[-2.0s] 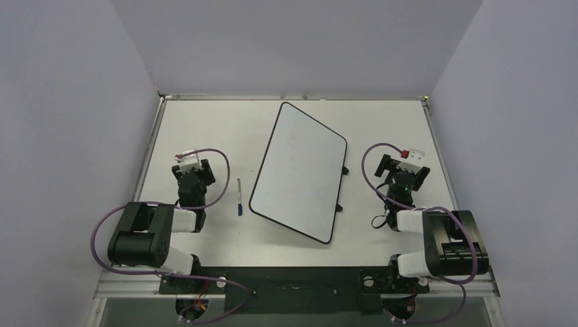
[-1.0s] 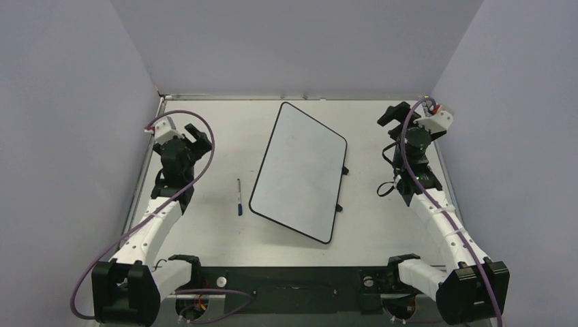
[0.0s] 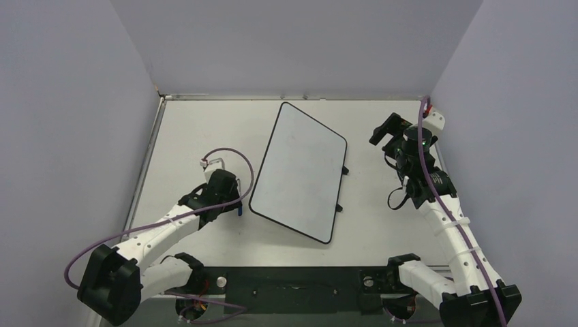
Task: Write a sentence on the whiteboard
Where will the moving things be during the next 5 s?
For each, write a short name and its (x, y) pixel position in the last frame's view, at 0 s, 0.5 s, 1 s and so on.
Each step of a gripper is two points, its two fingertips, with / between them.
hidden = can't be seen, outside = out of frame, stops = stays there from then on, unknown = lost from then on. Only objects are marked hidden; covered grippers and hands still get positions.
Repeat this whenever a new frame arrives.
white marker pen: (239, 194) hidden hidden hidden (212, 166) (220, 149) (271, 149) (303, 159) (320, 168) (329, 181) (333, 181)
blue marker cap: (240, 210) hidden hidden hidden hidden (222, 174) (263, 172) (289, 181) (304, 189) (310, 199) (314, 199)
robot's left gripper: (224, 202)/(237, 199) (232, 208)/(243, 206) (235, 209)/(239, 208) (235, 206)/(237, 205) (220, 194)/(223, 193) (217, 169)/(219, 169) (264, 173)/(265, 174) (288, 180)/(289, 182) (303, 188)/(303, 190) (311, 198)/(311, 200) (314, 199)/(314, 201)
robot's right gripper: (377, 130)/(401, 143) (374, 131)/(399, 143) (374, 131)/(399, 143) (374, 133)/(398, 144) (372, 134)/(397, 145) (362, 128)/(384, 133) (338, 143)/(348, 133) (320, 172)/(322, 152) (311, 178)/(312, 156) (311, 178)/(311, 156) (307, 177)/(307, 157)

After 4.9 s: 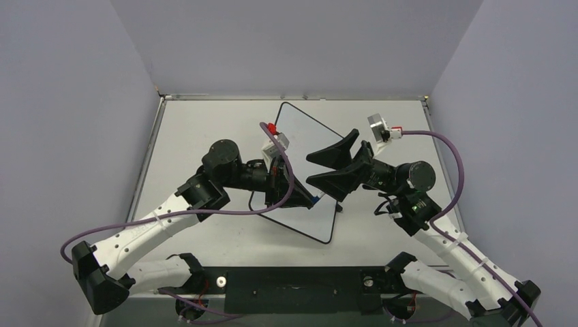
white marker pen: (333, 182) (333, 175) (332, 167) (332, 155) (333, 154) (331, 161) (331, 167) stops
blue marker cap: (314, 201) (314, 191) (313, 184) (312, 172) (313, 170) hidden (308, 188) stops
robot's left gripper: (314, 199)/(314, 201) (315, 188)/(315, 190) (314, 188)/(314, 193) (313, 178)/(316, 193) (320, 169)/(322, 177) (319, 179)/(320, 182) (312, 190)/(312, 194) stops
robot's right gripper: (307, 177)/(307, 156) (313, 180)/(314, 169) (312, 181)/(312, 178) (312, 161)/(313, 160) (312, 161)/(313, 159) (309, 171)/(311, 167) (308, 181)/(309, 176) (307, 179)/(308, 175) (308, 181)/(308, 177) (308, 187)/(309, 185) (306, 184)/(307, 182)

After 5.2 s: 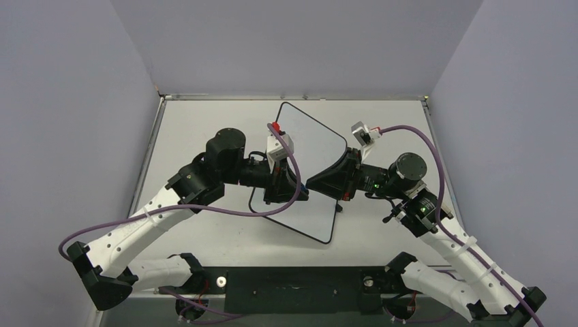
white marker pen: (330, 170) (328, 170) (334, 168) (350, 161) (363, 164) (365, 167) (365, 168) (363, 185) (361, 201) (359, 202) (366, 195)
blue marker cap: (305, 191) (303, 189) (306, 184) hidden hidden hidden (214, 190) (216, 186) (218, 182) (218, 182) hidden
robot's left gripper: (309, 192)/(309, 196) (305, 187)/(306, 191) (292, 185)/(293, 189) (249, 171)/(253, 173) (196, 187)/(199, 185) (195, 201)/(197, 199) (188, 205)/(196, 196) (199, 168)/(210, 162) (247, 126)/(257, 126) (282, 128)/(288, 129) (304, 121)/(308, 123)
robot's right gripper: (306, 184)/(306, 182) (306, 179)/(306, 178) (322, 166)/(323, 165) (340, 155)/(342, 155) (351, 160)/(353, 160) (353, 164)/(355, 164) (352, 166)/(354, 167) (369, 174)/(371, 175) (355, 197)/(358, 197) (349, 202)/(351, 202) (353, 195)/(355, 195)

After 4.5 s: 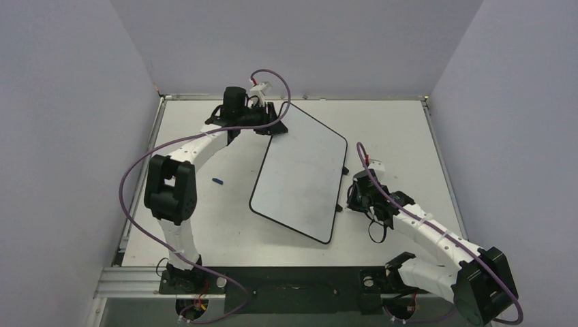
white marker pen: (359, 202) (366, 195) (372, 189) (373, 187) (369, 183) (361, 180) (352, 177) (333, 175) (319, 176) (306, 178) (298, 179)
black-framed whiteboard: (301, 173) (308, 172) (315, 171) (319, 173) stops
robot's left gripper: (282, 128)/(287, 129) (303, 121)/(307, 123) (326, 126)/(331, 129) (325, 122)/(334, 126) (283, 107)/(295, 110) (256, 136)/(271, 137) (262, 157)/(274, 159) (271, 156)/(278, 158) (275, 159)/(278, 160) (280, 162)/(281, 162) (281, 162)/(282, 162)
robot's right gripper: (349, 202)/(351, 202) (352, 195)/(355, 196) (362, 186)/(364, 187) (365, 183)/(367, 183) (359, 179)/(362, 179) (352, 176)/(354, 176) (341, 173)/(343, 173) (324, 168)/(326, 168) (309, 172)/(310, 172) (296, 175)/(298, 174) (286, 176)/(288, 174)

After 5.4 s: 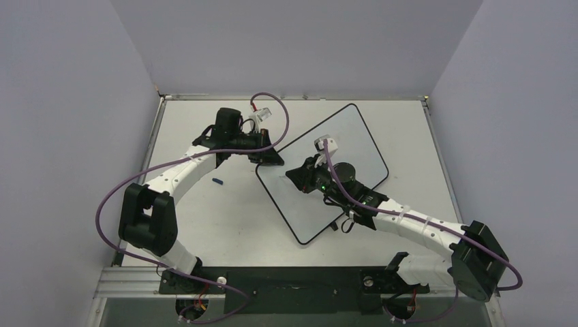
white marker pen: (298, 176) (297, 173) (297, 174) (301, 183) (306, 191) (298, 190) (294, 182) (290, 176) (292, 171) (298, 169) (303, 170)
robot's right gripper: (287, 172)/(289, 171) (285, 169)/(287, 168) (286, 171)/(288, 170) (291, 179)/(293, 178) (294, 188)/(296, 187) (286, 186)/(289, 185) (279, 164)/(282, 163) (278, 170)/(280, 168) (281, 165)/(284, 164) (287, 163)/(289, 162) (295, 169)/(298, 168)

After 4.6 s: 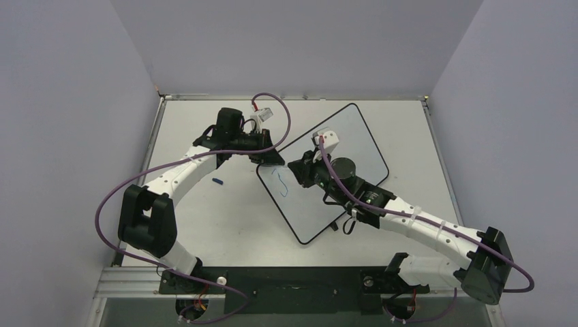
white marker pen: (300, 168) (304, 170) (306, 171) (303, 170) (303, 174) (307, 179) (308, 174) (308, 167) (315, 164) (316, 160) (313, 155)
robot's right gripper: (289, 164)/(292, 162) (297, 167)/(300, 166) (295, 167)/(298, 166) (292, 166)/(294, 165) (290, 170)/(293, 169) (297, 177)/(299, 176) (300, 171)/(303, 170) (295, 162)/(297, 162) (305, 157)/(308, 156) (307, 157)/(309, 156) (304, 149)/(306, 148)

